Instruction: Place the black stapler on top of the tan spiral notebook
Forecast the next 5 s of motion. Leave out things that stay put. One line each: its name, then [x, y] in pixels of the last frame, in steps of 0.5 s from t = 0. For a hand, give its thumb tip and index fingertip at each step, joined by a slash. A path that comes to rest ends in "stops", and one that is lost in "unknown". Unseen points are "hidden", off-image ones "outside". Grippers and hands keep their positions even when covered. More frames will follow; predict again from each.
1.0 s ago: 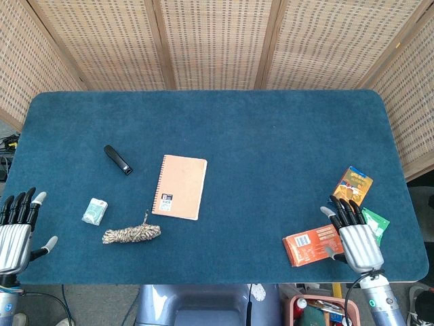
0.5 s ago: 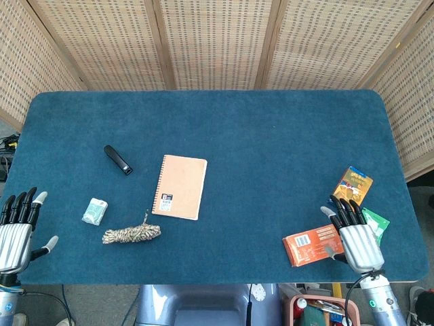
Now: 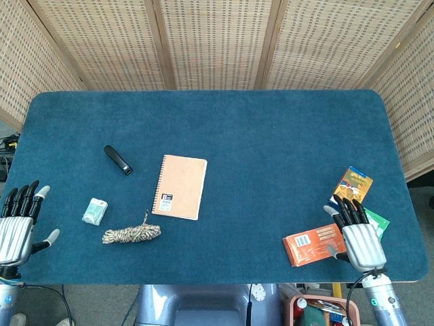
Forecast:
black stapler: [118, 160] [118, 160] [118, 160] [118, 160] [118, 159] [122, 159] [138, 158] [165, 175] [172, 182] stops
left robot hand: [58, 231]/[48, 187] [62, 200]/[66, 161] [76, 177]/[88, 146] [96, 172]/[109, 144] [112, 167]/[126, 143] [121, 168]/[132, 152] [138, 166]/[149, 152] [162, 182]/[176, 173] [168, 192]/[183, 183] [169, 194]/[184, 186] [170, 196]/[185, 187]
right robot hand: [328, 247]/[325, 207] [331, 244]/[328, 204] [337, 240]/[337, 203] [341, 238]/[347, 205] [344, 236]/[352, 204] [345, 236]/[354, 204] [344, 236]/[353, 204] [346, 235]/[351, 199] stops

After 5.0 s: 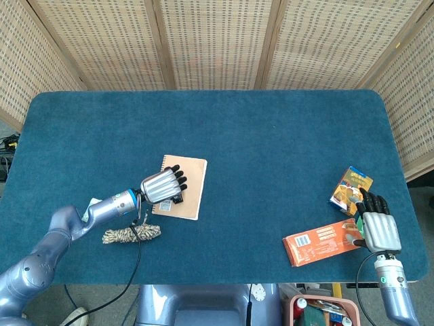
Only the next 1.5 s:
left robot hand: [170, 196]/[185, 187] [168, 194]/[186, 183] [158, 188]/[178, 170] [147, 185]/[164, 161]

